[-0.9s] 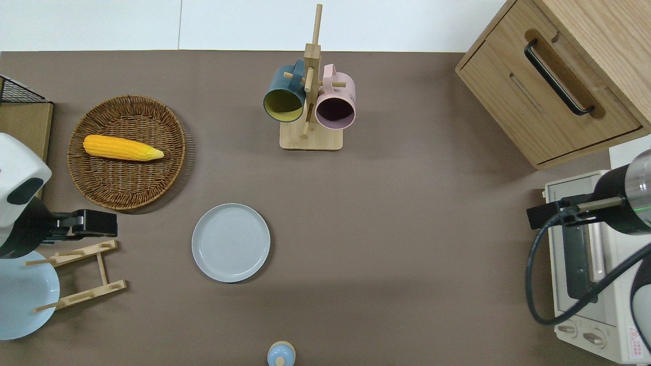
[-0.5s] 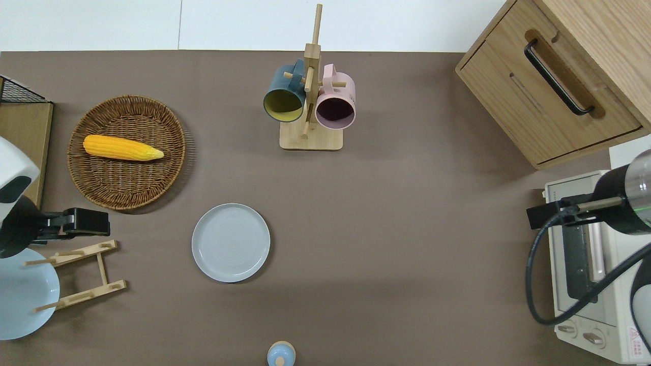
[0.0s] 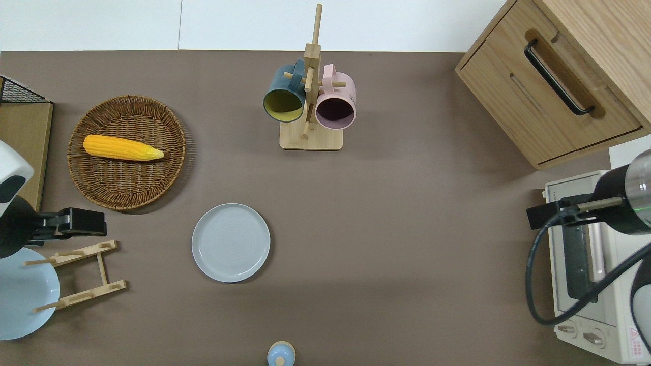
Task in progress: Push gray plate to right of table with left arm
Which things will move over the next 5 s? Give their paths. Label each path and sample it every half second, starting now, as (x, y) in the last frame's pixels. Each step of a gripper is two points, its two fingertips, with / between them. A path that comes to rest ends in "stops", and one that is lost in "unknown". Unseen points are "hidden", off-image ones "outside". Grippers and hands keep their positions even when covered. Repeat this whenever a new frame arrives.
gray plate: (231, 242) (231, 242) (231, 242) (231, 242) (231, 242) (232, 242) (238, 242) (264, 242) (302, 239) (336, 240) (358, 241)
left gripper: (105, 219)/(105, 229) (107, 220)/(107, 230) (142, 225)/(142, 234) (174, 233)/(174, 241) (190, 236)/(190, 244) (200, 237)/(200, 244) (211, 238)/(211, 245) (238, 239)/(239, 246) (279, 240)/(281, 247) (316, 242)/(318, 250) (340, 244)/(342, 251)

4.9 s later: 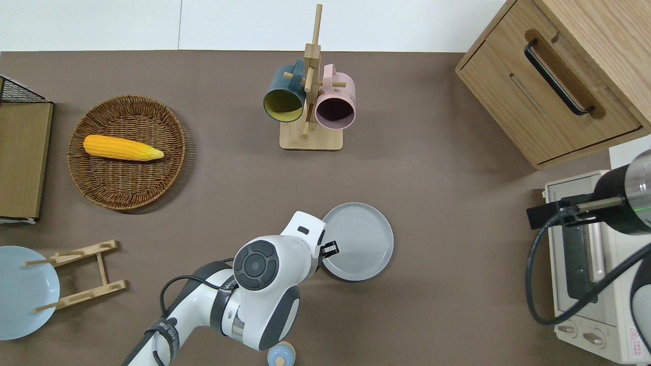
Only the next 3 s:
gray plate: (355, 241) (368, 241) (375, 241) stops
left gripper: (336, 244)/(338, 251) (352, 243)/(354, 250) (335, 234)/(337, 242) (271, 215)/(272, 224) (206, 196)/(206, 206) (143, 196)/(143, 208) (124, 198)/(126, 209)

